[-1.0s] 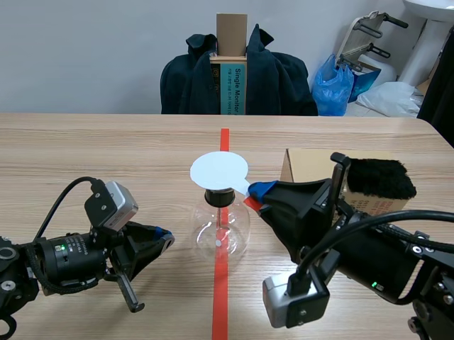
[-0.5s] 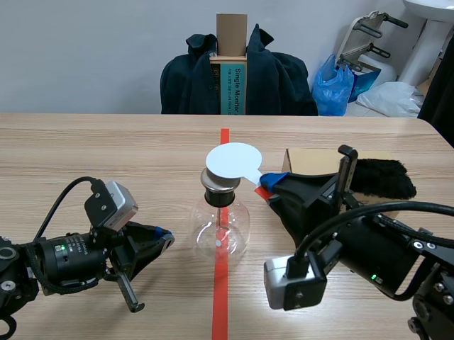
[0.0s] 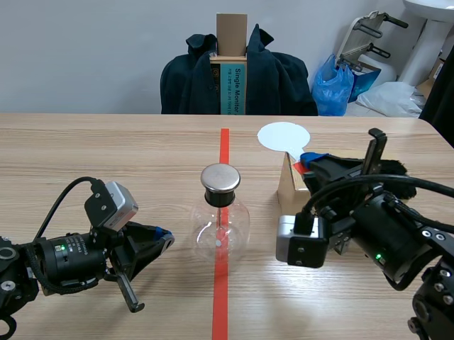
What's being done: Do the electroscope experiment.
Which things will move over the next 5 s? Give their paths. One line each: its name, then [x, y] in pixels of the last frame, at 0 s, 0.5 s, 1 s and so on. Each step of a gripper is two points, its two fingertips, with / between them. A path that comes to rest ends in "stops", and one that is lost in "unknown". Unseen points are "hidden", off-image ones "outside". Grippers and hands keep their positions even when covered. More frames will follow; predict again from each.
white plastic paddle with red tape: [287, 142] [264, 154] [241, 166] [229, 173] [234, 169] [282, 147] [327, 149] [328, 170] [325, 175] [322, 179] [321, 181]
robot's left gripper: [168, 235]/[168, 235] [168, 235]/[168, 235] [168, 235]/[168, 235] [168, 235]/[168, 235] [168, 235]/[168, 235] [168, 235]/[168, 235] [168, 235]/[168, 235] [168, 235]/[168, 235] [166, 238]/[166, 238] [93, 250]/[93, 250] [65, 210]/[95, 270]
robot's right gripper: [304, 163]/[304, 162] [297, 166]/[297, 165] [265, 187]/[265, 186] [255, 196]/[255, 195] [256, 195]/[256, 194] [294, 168]/[295, 167] [352, 152]/[353, 151] [329, 190]/[329, 190] [330, 196]/[330, 195] [330, 206]/[337, 189] [347, 233]/[417, 195]

